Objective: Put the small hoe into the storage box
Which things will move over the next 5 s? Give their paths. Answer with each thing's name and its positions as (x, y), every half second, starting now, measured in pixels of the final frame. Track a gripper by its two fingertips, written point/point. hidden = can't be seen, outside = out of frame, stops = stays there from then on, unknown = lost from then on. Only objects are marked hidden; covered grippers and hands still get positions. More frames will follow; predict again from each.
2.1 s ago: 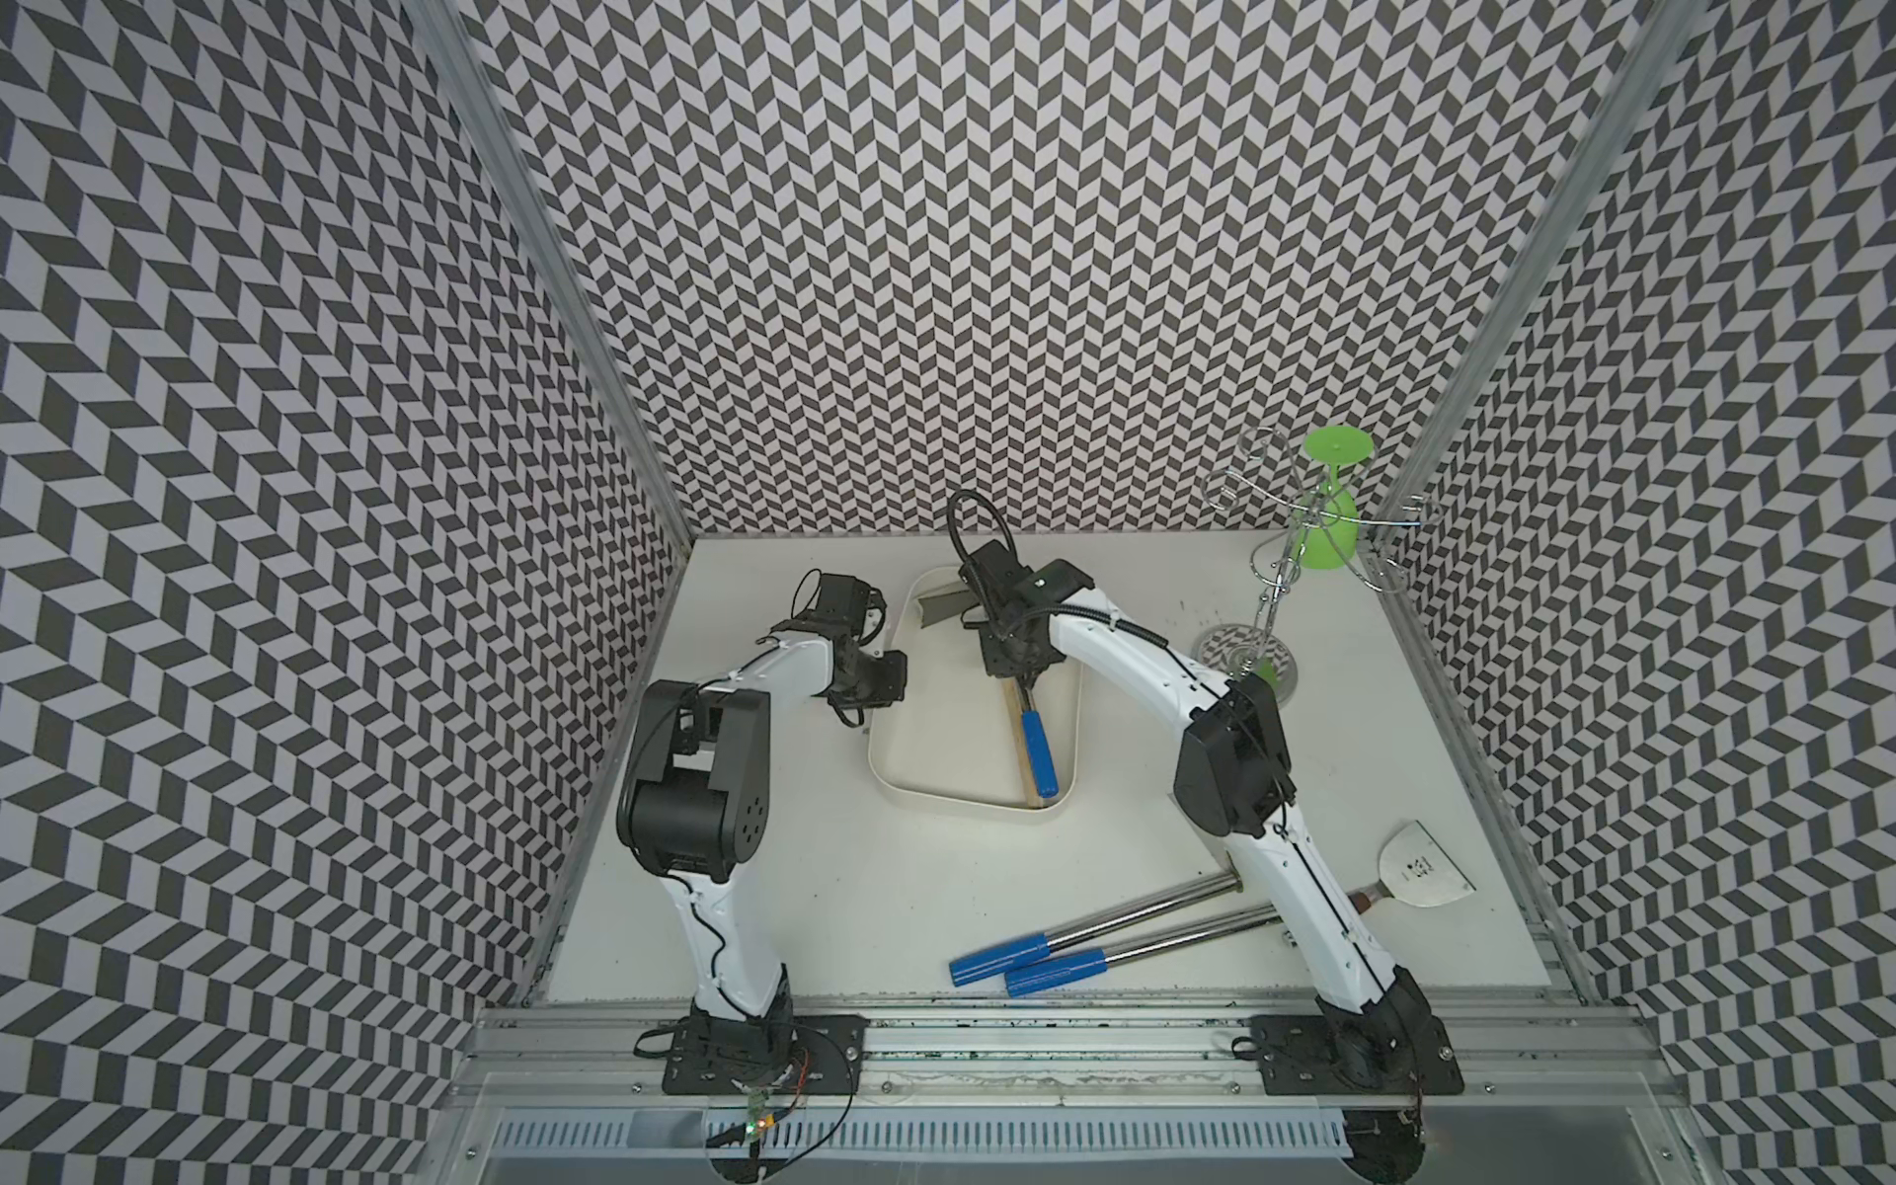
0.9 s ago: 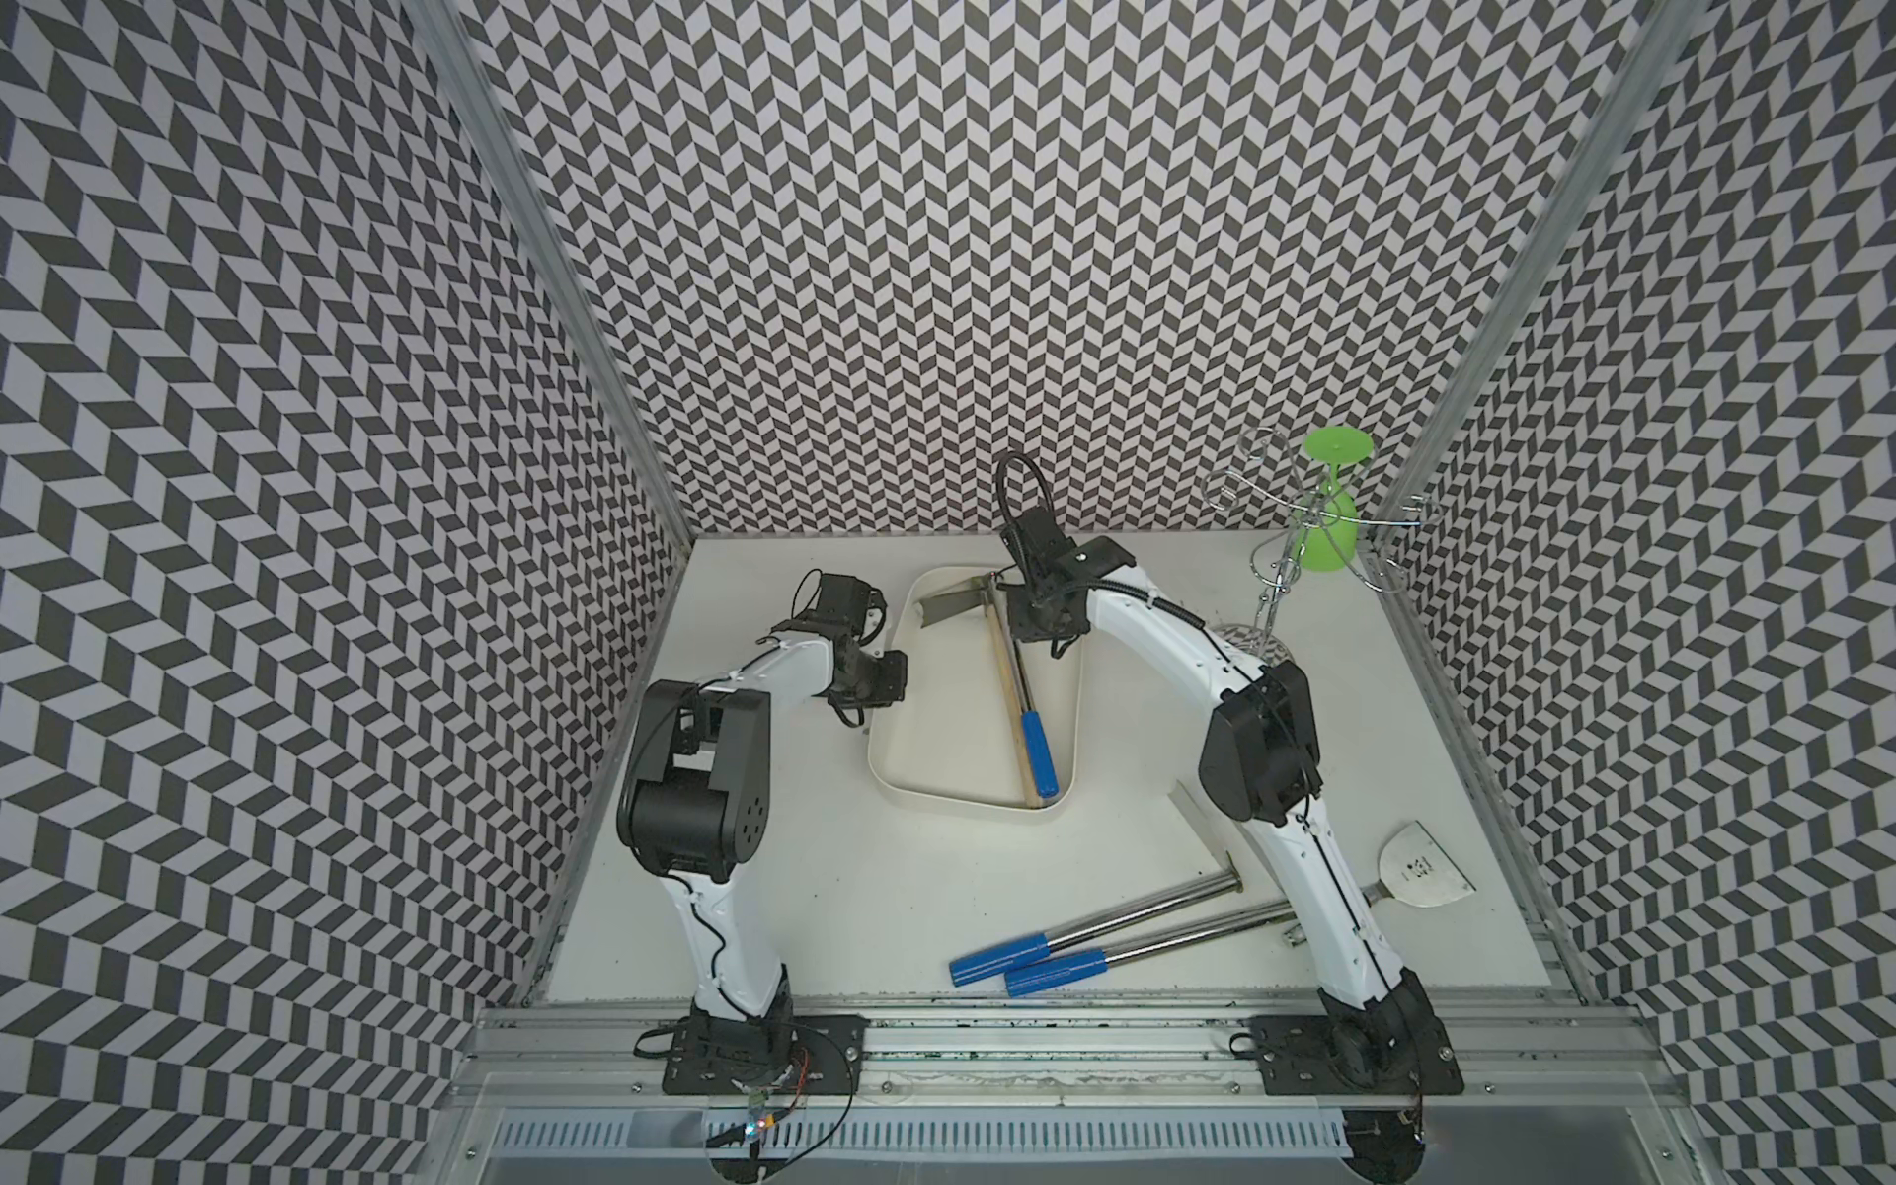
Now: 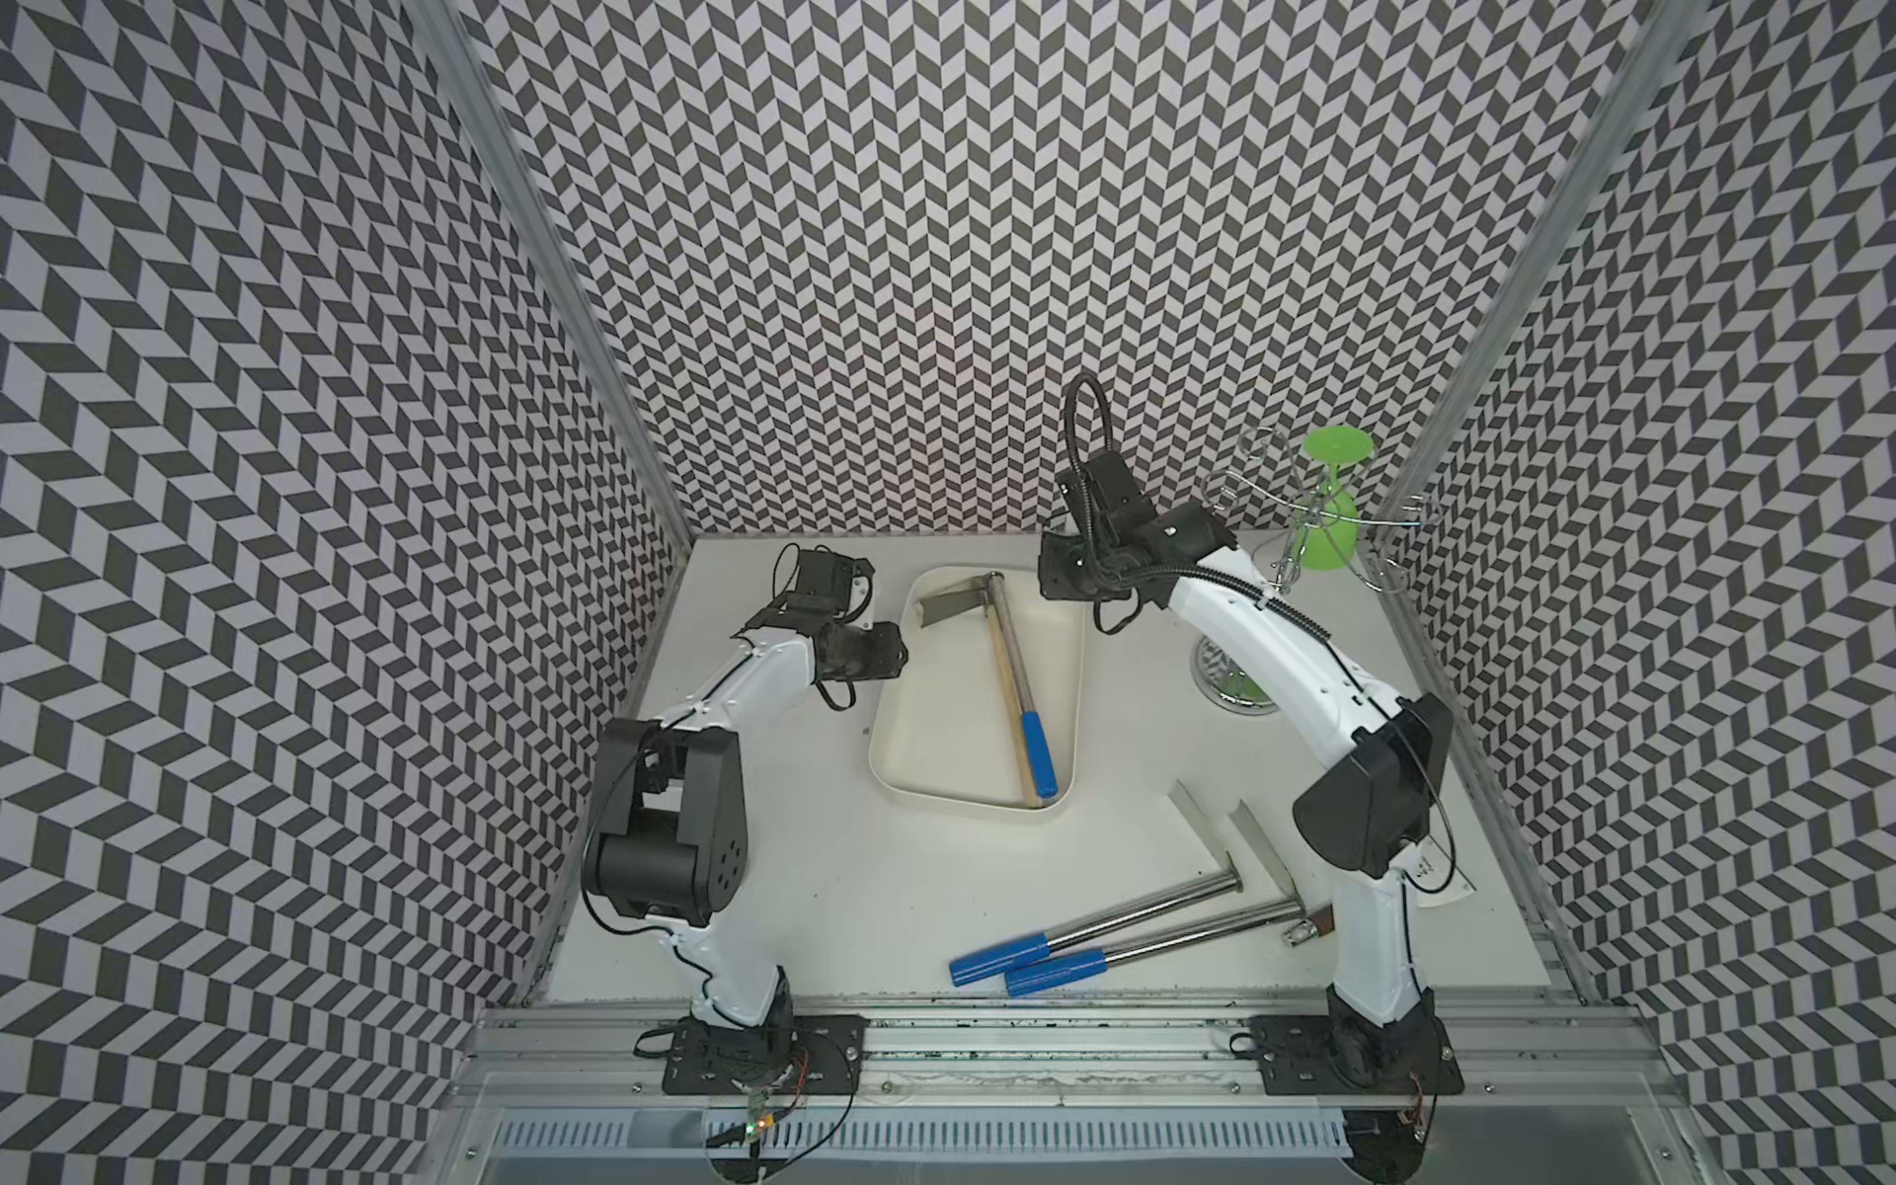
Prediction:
robot's left gripper: (879, 658)/(908, 656) (864, 649)/(897, 645) (858, 675)/(893, 669) (851, 692)/(890, 687) (848, 704)/(889, 701) stops
robot's right gripper: (1042, 575)/(1066, 576) (1097, 676)/(1124, 680) (1132, 734)/(1159, 750) (1115, 804)/(1141, 835) (1143, 886)/(1168, 921) (1150, 897)/(1174, 932) (1152, 884)/(1174, 918) (1153, 890)/(1176, 923) (1152, 888)/(1174, 917) (1141, 882)/(1156, 901) (1134, 870)/(1145, 885)

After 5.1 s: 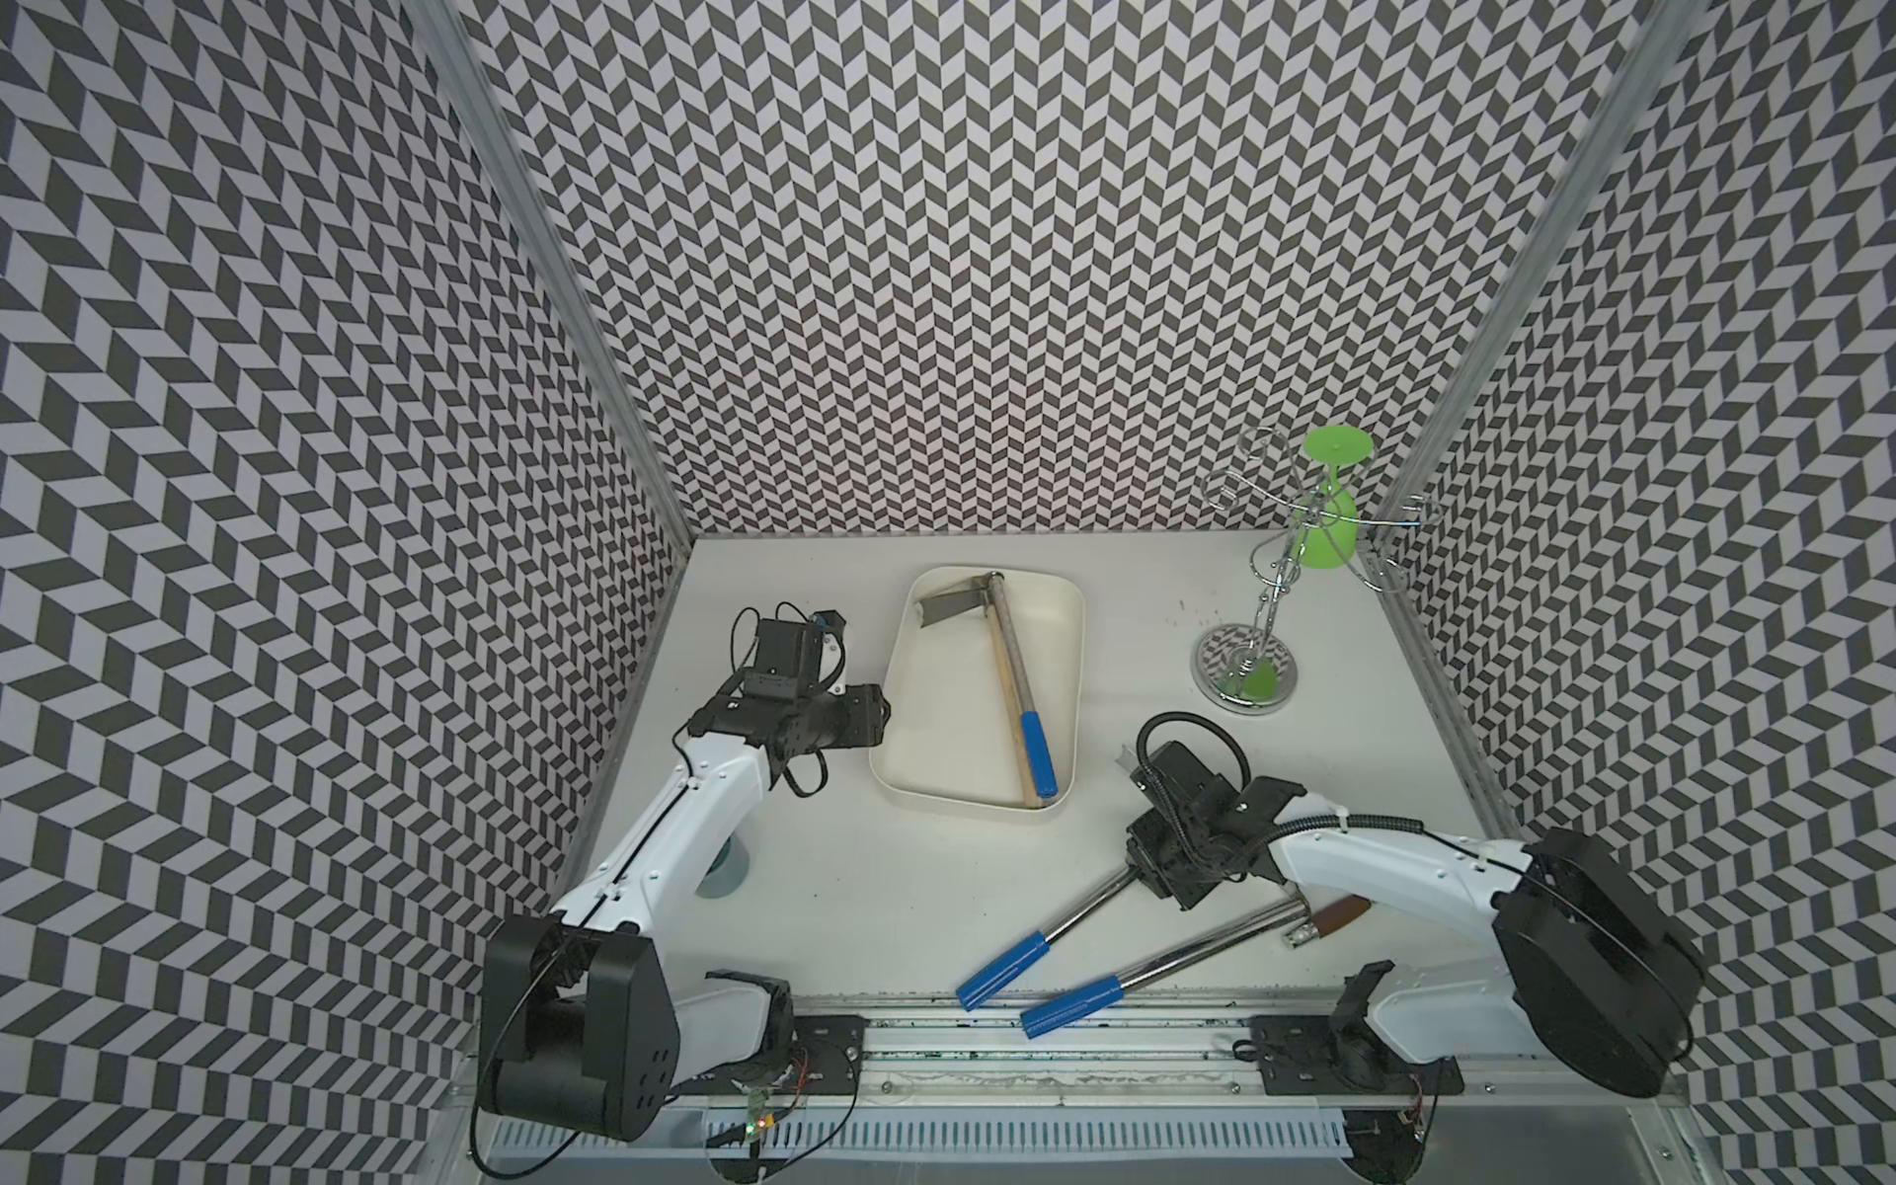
steel hoe with blue grip: (1078, 898) (1078, 853) (1096, 747) (1047, 682) (1028, 664) (1007, 667) (992, 678) (990, 681) (998, 673) (1006, 665) (1013, 659)
robot's left gripper: (847, 714)/(889, 711) (846, 712)/(888, 710) (847, 677)/(889, 674) (839, 660)/(879, 654) (849, 662)/(889, 655) stops
robot's right gripper: (1131, 863)/(1141, 878) (1127, 819)/(1136, 835) (1149, 705)/(1161, 718) (1068, 600)/(1082, 606) (1042, 593)/(1057, 597) (1019, 611)/(1033, 614) (1003, 622)/(1017, 625) (996, 626)/(1010, 628) (1005, 606)/(1020, 606) (1013, 571)/(1029, 570) (1007, 596)/(1021, 595)

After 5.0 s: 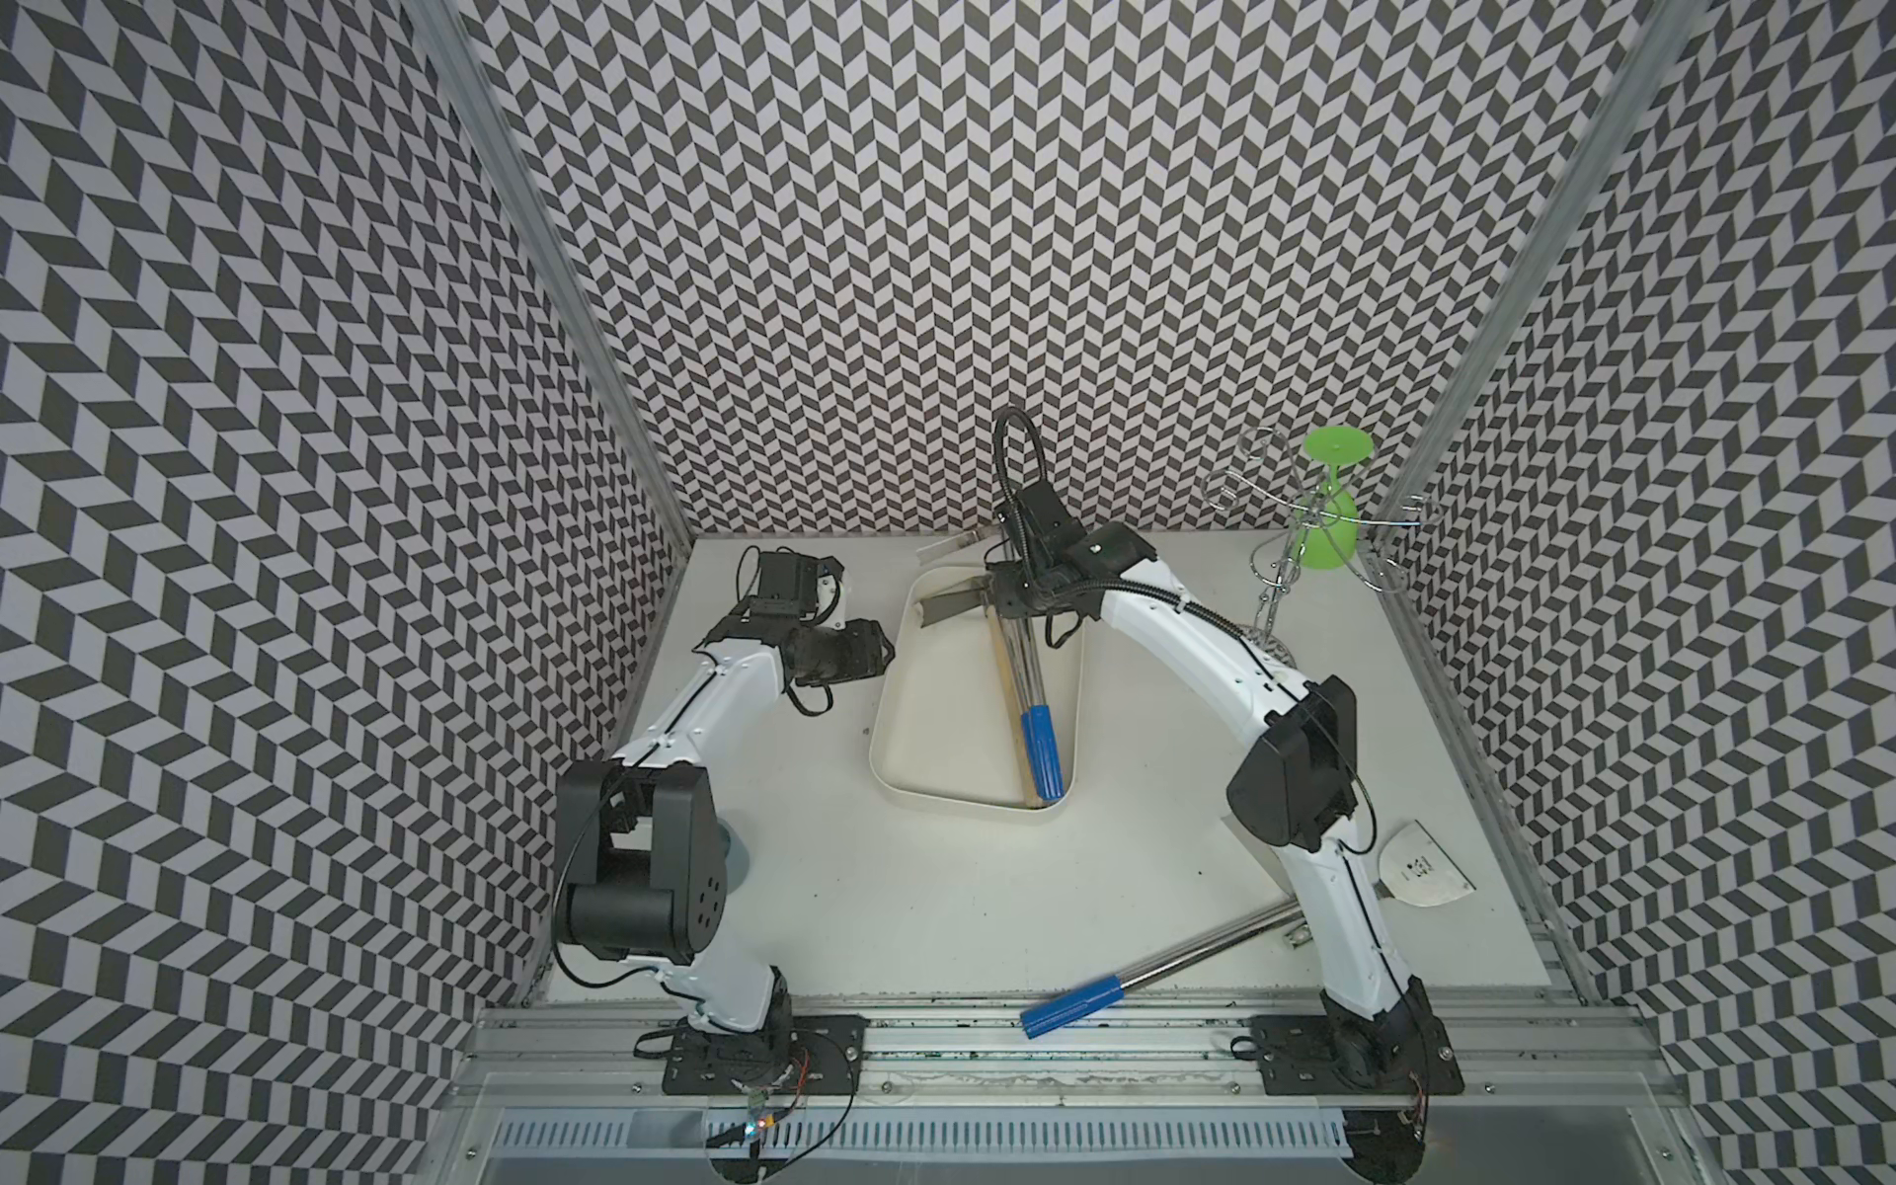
robot's right gripper: (1008, 593)/(1023, 592) (995, 618)/(1010, 617) (994, 633)/(1007, 631) (986, 632)/(1010, 630) (986, 592)/(1017, 593) (975, 573)/(1003, 577) (984, 597)/(1002, 598) (989, 597)/(1001, 597) (966, 606)/(1029, 605) (958, 607)/(1020, 603) (975, 612)/(1011, 607)

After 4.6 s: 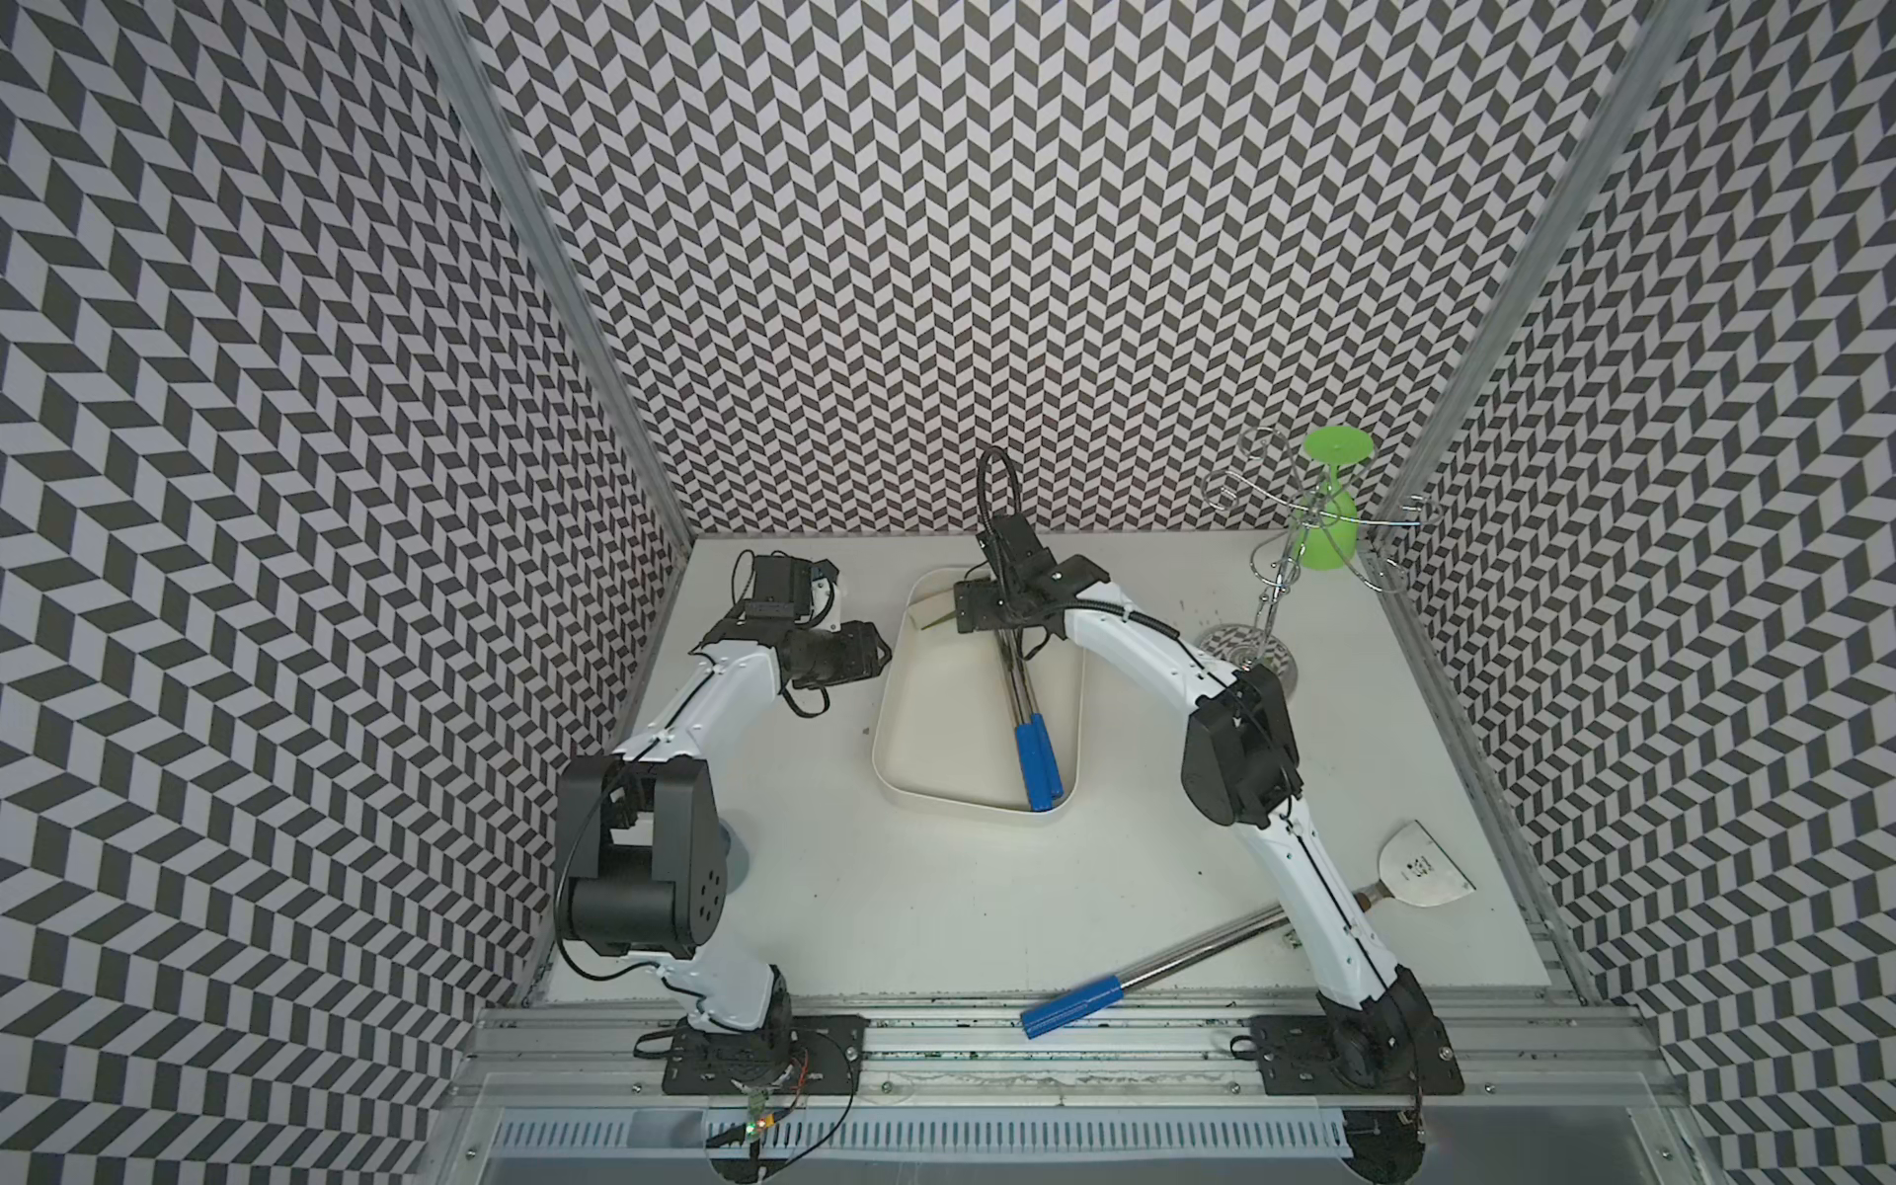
robot's left gripper: (853, 662)/(889, 654) (854, 662)/(890, 654) (855, 664)/(891, 655) (856, 666)/(892, 657) (856, 666)/(892, 657) (852, 665)/(889, 656) (852, 665)/(889, 656) (850, 663)/(887, 654) (851, 652)/(890, 644) (855, 682)/(896, 675) (847, 698)/(889, 693)
robot's right gripper: (959, 607)/(1017, 603) (980, 613)/(1008, 609) (994, 609)/(1007, 606) (980, 614)/(1010, 609) (998, 611)/(1012, 610) (994, 618)/(1015, 615) (994, 617)/(1010, 615) (1008, 555)/(1039, 555) (1063, 590)/(1095, 594) (1129, 705)/(1160, 723) (1172, 825)/(1198, 850)

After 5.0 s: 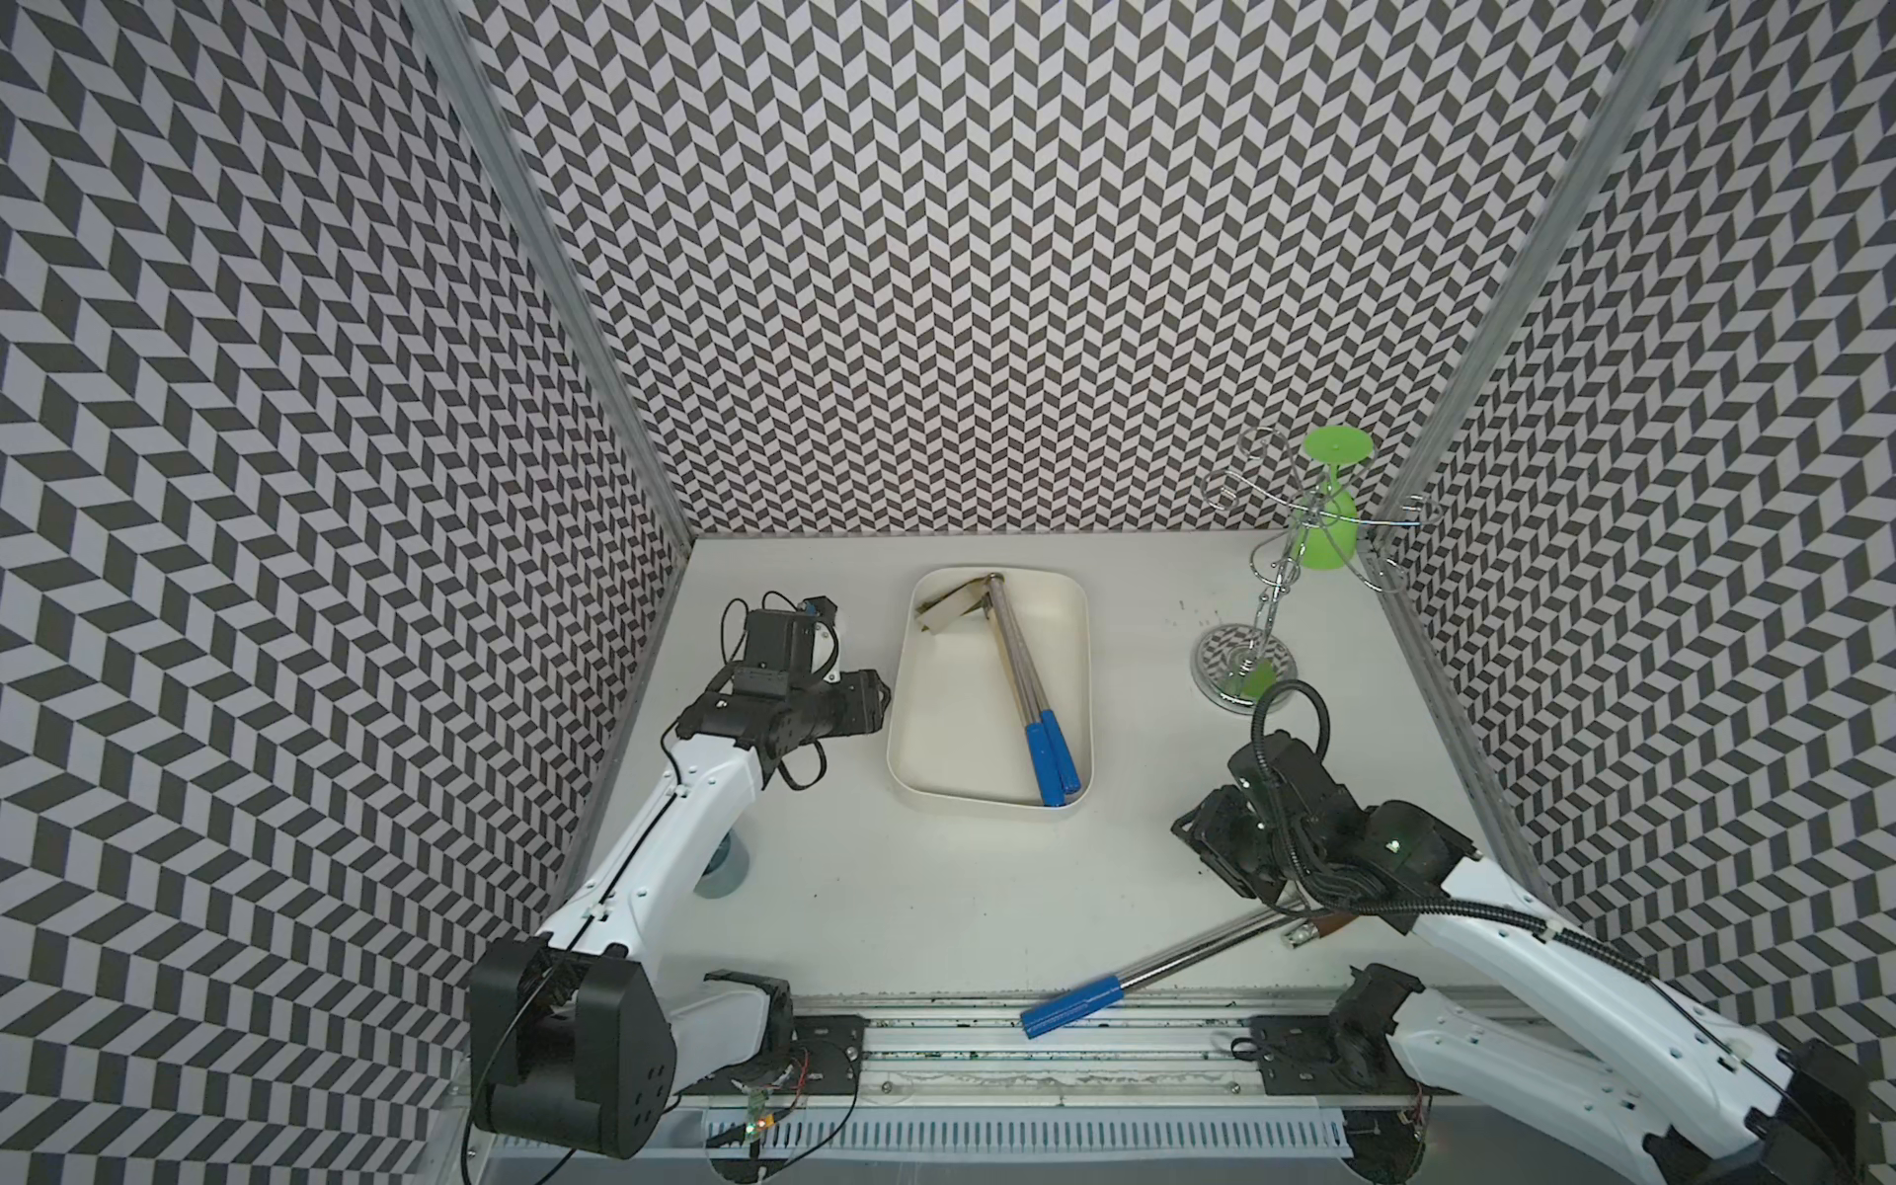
steel hoe with blue grip: (1176, 948) (1176, 948) (1176, 948) (1169, 950) (1160, 921) (1142, 836) (1091, 685) (1057, 659) (1046, 652) (1028, 661) (1052, 670)
robot's left gripper: (847, 699)/(889, 695) (849, 699)/(891, 694) (862, 689)/(903, 685) (867, 689)/(908, 685) (867, 690)/(908, 686) (866, 689)/(908, 684) (862, 651)/(903, 643) (854, 651)/(895, 642) stops
robot's right gripper: (1174, 829)/(1200, 855) (1206, 880)/(1235, 908) (1218, 932)/(1251, 962) (1210, 936)/(1234, 959) (1199, 910)/(1214, 924) (1179, 788)/(1194, 797) (1083, 619)/(1099, 619) (1042, 597)/(1057, 594) (1029, 582)/(1043, 579) (1013, 605)/(1026, 602) (1031, 591)/(1042, 589)

